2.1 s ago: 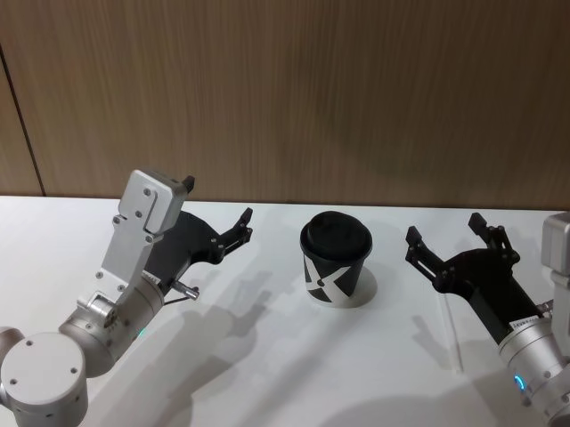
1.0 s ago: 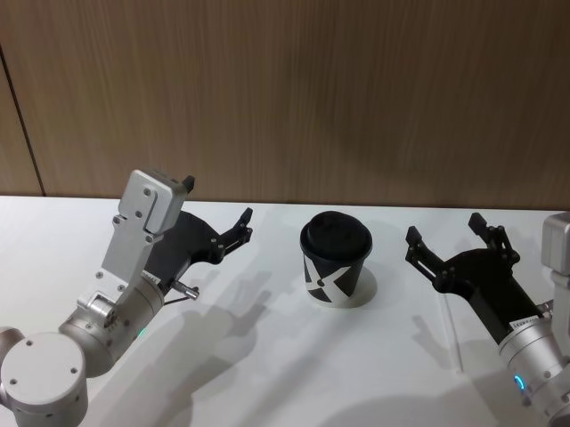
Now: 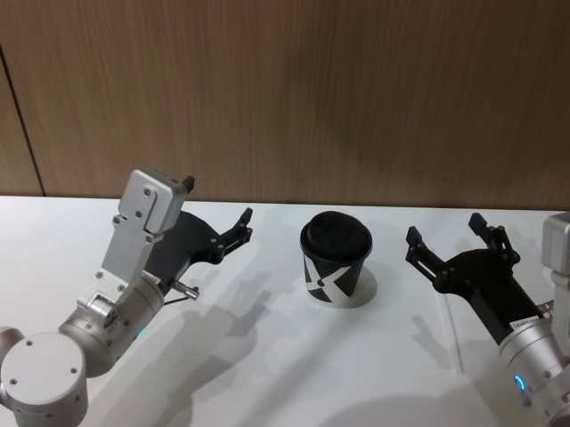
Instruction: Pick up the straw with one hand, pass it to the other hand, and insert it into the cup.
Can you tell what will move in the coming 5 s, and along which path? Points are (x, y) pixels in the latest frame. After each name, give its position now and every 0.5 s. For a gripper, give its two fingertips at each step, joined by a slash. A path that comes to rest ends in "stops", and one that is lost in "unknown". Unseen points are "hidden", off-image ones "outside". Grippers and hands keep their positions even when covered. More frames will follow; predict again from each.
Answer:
robot's right gripper: (403, 238)/(462, 224) (415, 267)/(473, 248) (426, 296)/(482, 277) (426, 315)/(480, 300) (419, 321)/(473, 307) (412, 325)/(466, 312) (407, 326)/(460, 313) (407, 331)/(459, 318) (410, 334)/(463, 321) (413, 337)/(465, 326) (418, 338)/(462, 329)

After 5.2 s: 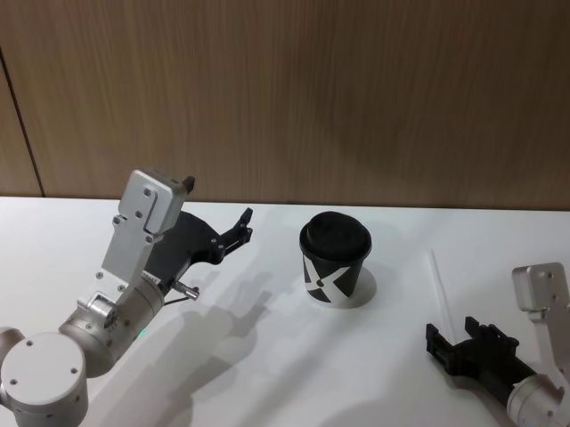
white plastic straw: (446, 311) (444, 311) (442, 310) (444, 300) (459, 252) (474, 204) (453, 173) (436, 166) (417, 168) (401, 167) (397, 167)
robot's right gripper: (422, 338)/(457, 330) (435, 338)/(446, 335) (440, 338)/(442, 337) (449, 325)/(451, 324) (475, 284)/(477, 283) (484, 234)/(487, 233) (472, 206)/(474, 204) (459, 201)/(461, 199) (443, 204)/(444, 202) (428, 203)/(430, 201) (424, 203)/(426, 201)

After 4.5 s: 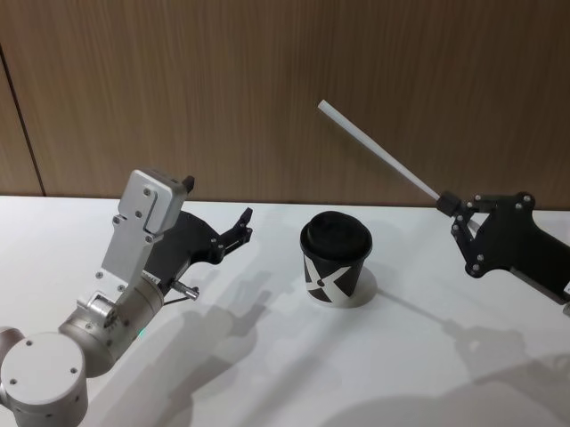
robot's left gripper: (175, 187)/(229, 218) (178, 186)/(232, 218) (197, 180)/(250, 209) (218, 179)/(268, 199) (251, 190)/(294, 195) (295, 179)/(331, 176) (316, 161)/(347, 152) (337, 153)/(367, 140) (346, 150)/(377, 136) (352, 147)/(377, 135) (358, 144)/(368, 140)

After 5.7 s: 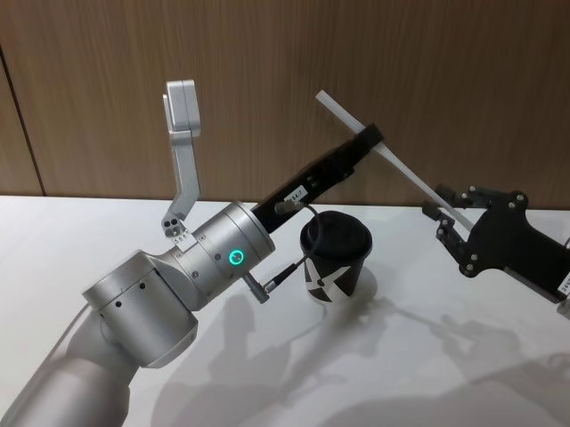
white plastic straw: (395, 161) (381, 156) (353, 149) (330, 144) (334, 145) (339, 148) (344, 151) (348, 159) (349, 166) (350, 170) (349, 174)
robot's left gripper: (360, 144)/(361, 144) (352, 140)/(353, 139) (322, 131)/(324, 131) (308, 127)/(311, 128) (317, 128)/(319, 130) (325, 131)/(327, 133) (329, 135)/(331, 137) (333, 144)/(335, 146) (333, 150)/(335, 152) (335, 152)/(337, 154) (333, 158)/(335, 159)
robot's right gripper: (415, 207)/(426, 193) (403, 220)/(433, 179) (399, 229)/(441, 171) stops

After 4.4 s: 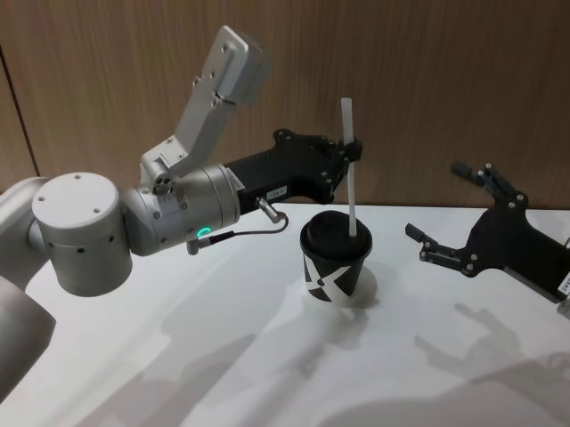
white plastic straw: (350, 169) (350, 173) (348, 184) (346, 217) (360, 235) stops
robot's left gripper: (335, 152)/(337, 154) (334, 156)/(336, 158) (334, 163)/(335, 165) (334, 165)/(341, 170) (329, 157)/(353, 179) (312, 147)/(355, 184) (274, 127)/(323, 161) (258, 113)/(311, 145) (264, 99)/(319, 133) (268, 88)/(323, 123) (269, 85)/(324, 120)
robot's right gripper: (399, 229)/(441, 171) (399, 229)/(441, 171) (399, 229)/(441, 171) (399, 229)/(441, 171) (399, 229)/(441, 171) (400, 217)/(445, 160) (416, 149)/(472, 101) (438, 91)/(501, 60) (433, 98)/(492, 72) (420, 123)/(474, 94) (414, 130)/(466, 100)

